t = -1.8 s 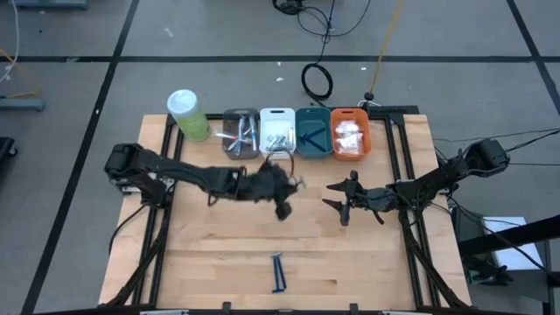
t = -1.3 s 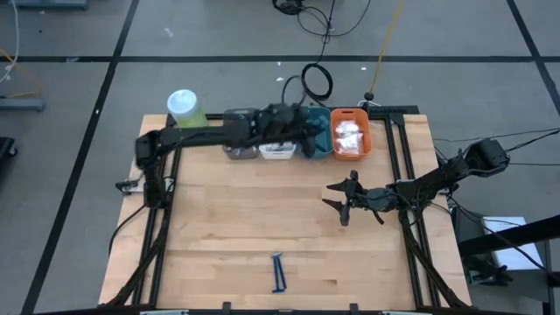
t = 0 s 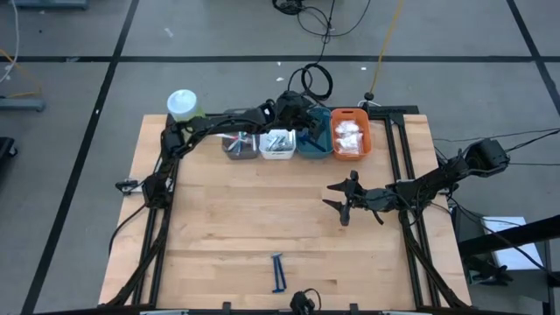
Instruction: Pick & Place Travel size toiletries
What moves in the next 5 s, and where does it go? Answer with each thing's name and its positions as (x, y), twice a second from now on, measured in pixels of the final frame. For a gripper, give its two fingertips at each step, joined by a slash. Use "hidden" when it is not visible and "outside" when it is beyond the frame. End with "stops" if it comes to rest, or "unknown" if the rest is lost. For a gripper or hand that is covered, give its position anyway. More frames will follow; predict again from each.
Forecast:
blue disposable razor: (281, 270) (281, 270) (281, 270) (281, 270) (281, 270) (281, 270) (281, 270) (277, 262) (272, 249) hidden hidden
robot's left gripper: (313, 117)/(325, 124) (307, 117)/(319, 126) (310, 124)/(319, 134) (316, 137)/(323, 150) (291, 205)/(295, 221) (275, 260)/(275, 279) (279, 271)/(277, 289) (274, 244)/(278, 259) (269, 220)/(278, 231) (250, 214)/(258, 227) (250, 214)/(257, 223)

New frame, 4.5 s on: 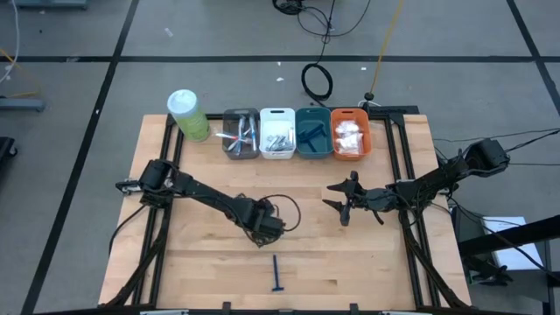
robot's left gripper: (250, 214)/(258, 227) (250, 214)/(257, 223) (239, 212)/(245, 222) (243, 210)/(249, 219) (246, 219)/(250, 228) (249, 224)/(251, 229) (260, 223)/(260, 223) (301, 165)/(302, 166) (319, 127)/(319, 128) (314, 120)/(317, 122) (314, 125)/(321, 135)

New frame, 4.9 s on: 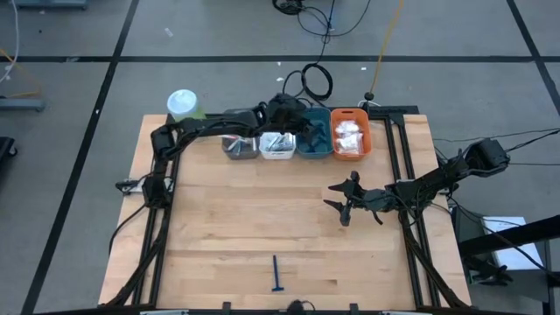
blue disposable razor: (277, 274) (277, 274) (277, 274) (277, 274) (277, 274) (277, 273) (285, 262) (291, 241) (290, 221) (265, 201) (244, 180)
robot's left gripper: (310, 121)/(320, 129) (303, 196)/(299, 210) (282, 266)/(274, 281) (283, 269)/(275, 280) (280, 267)/(273, 276) (282, 264)/(276, 272) (282, 257)/(280, 262) (283, 238)/(283, 239) (289, 225)/(289, 226) (266, 205)/(266, 206) (246, 186)/(246, 186)

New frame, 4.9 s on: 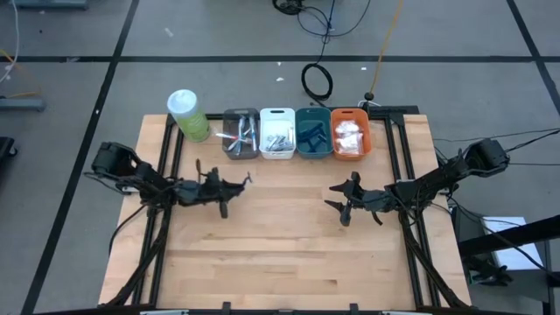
blue disposable razor: (244, 184) (246, 164) (295, 139) (312, 133) (311, 139) stops
robot's left gripper: (246, 189)/(246, 190) (248, 170)/(248, 171) (290, 146)/(291, 147) (315, 129)/(316, 129) (309, 123)/(316, 128) (291, 129)/(299, 142) (236, 162)/(237, 184) (208, 178)/(203, 201) (213, 185)/(208, 207) (218, 189)/(213, 210) (218, 189)/(213, 210)
robot's right gripper: (324, 200)/(328, 189) (324, 199)/(328, 188) (324, 198)/(328, 187) (324, 198)/(328, 187) (324, 198)/(328, 187) (324, 200)/(327, 189) (349, 210)/(344, 197) (358, 199)/(354, 185) (358, 201)/(355, 187) (354, 207)/(350, 194) (354, 207)/(350, 194)

